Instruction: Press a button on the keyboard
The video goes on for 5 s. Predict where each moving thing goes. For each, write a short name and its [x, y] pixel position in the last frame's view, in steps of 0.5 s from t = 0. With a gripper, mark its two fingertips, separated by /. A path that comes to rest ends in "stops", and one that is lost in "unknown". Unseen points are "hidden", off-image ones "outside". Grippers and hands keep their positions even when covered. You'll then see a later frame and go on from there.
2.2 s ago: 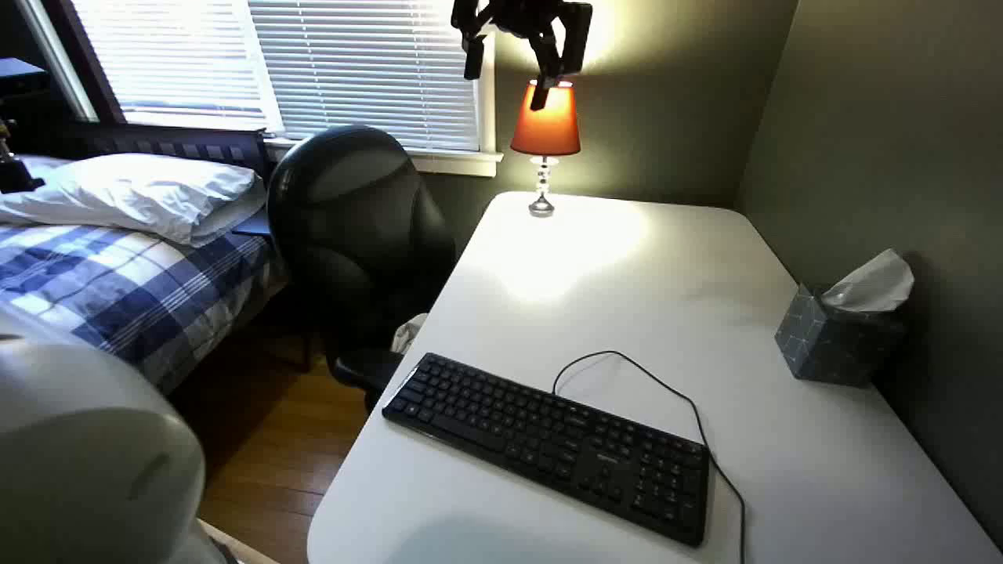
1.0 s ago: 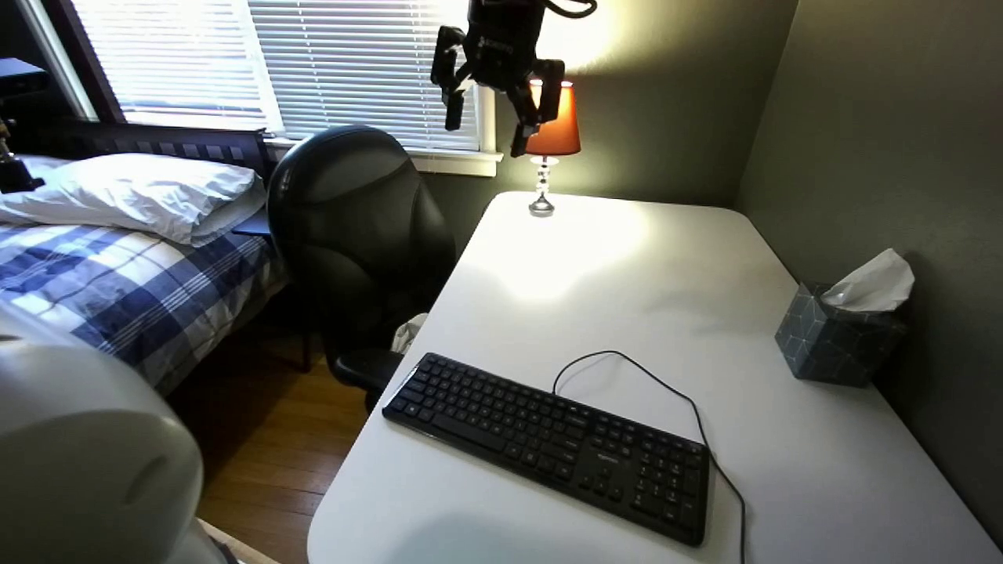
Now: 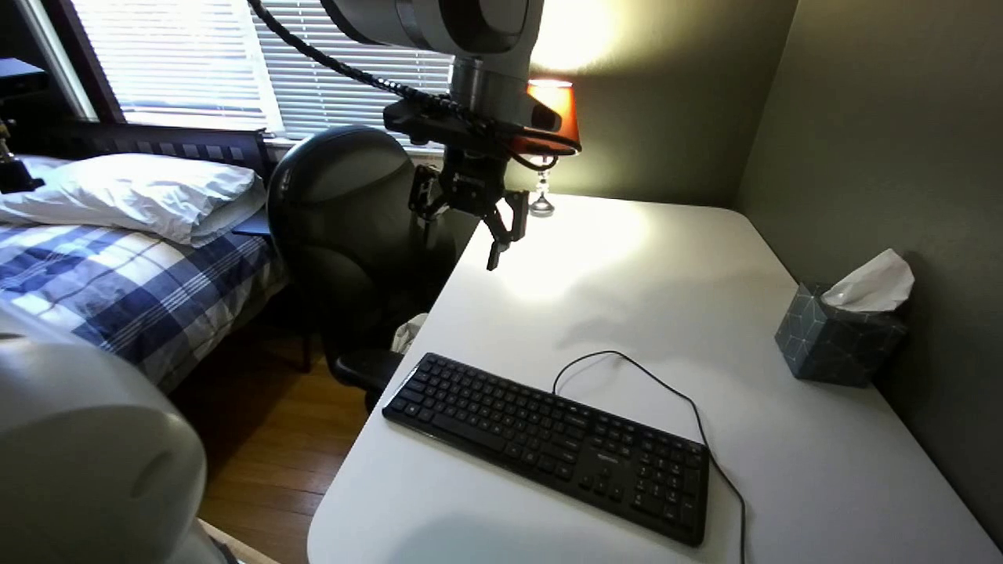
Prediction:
gripper: [492, 269]/[433, 250] [495, 265]/[435, 246] [489, 294]/[432, 276] [487, 320]/[430, 305] [466, 344]/[431, 335] [454, 349]/[451, 349] [456, 356]/[455, 356] [457, 363]/[457, 363] [459, 367]/[459, 367] stops

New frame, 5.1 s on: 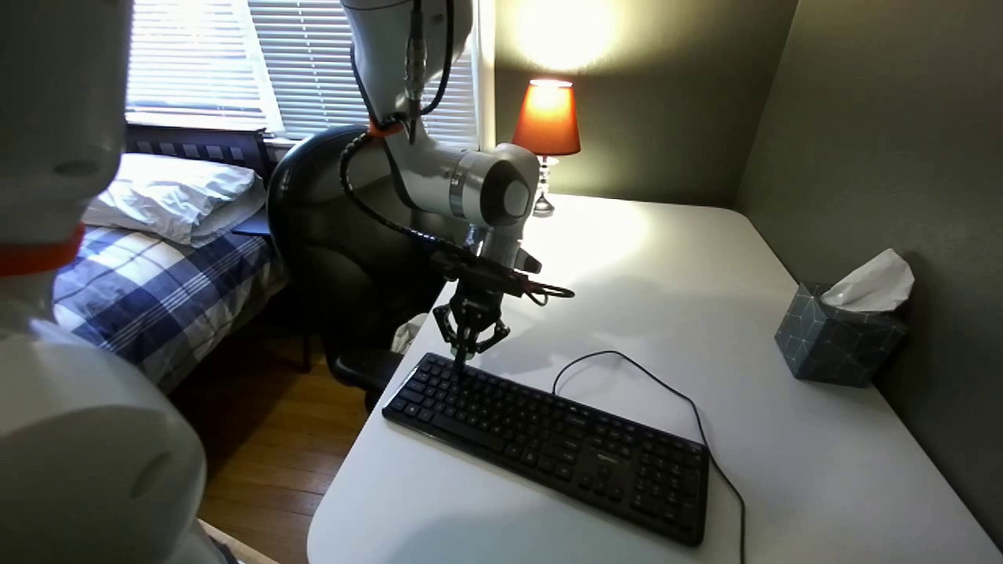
gripper: [460, 373]/[459, 372] [458, 375]/[457, 375] [459, 375]/[459, 375] [457, 377]/[457, 377] [459, 378]/[458, 378] [459, 379]/[458, 378] [459, 380]/[458, 379] [459, 379]/[458, 379] [460, 376]/[459, 376] [470, 370]/[453, 364] [487, 358]/[443, 343]

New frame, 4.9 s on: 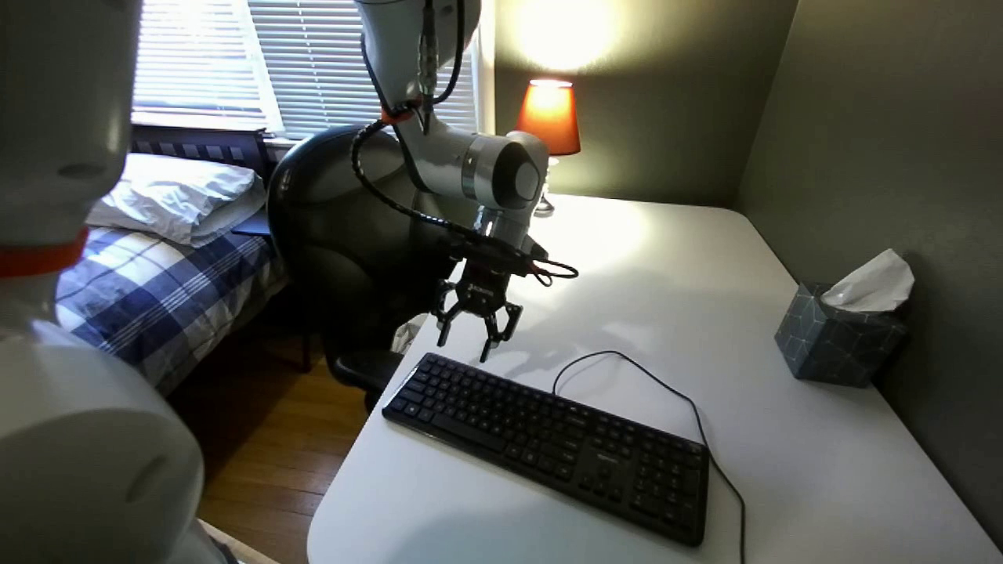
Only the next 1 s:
gripper: [483, 362]/[445, 349] [490, 349]/[440, 332] [489, 339]/[438, 322]

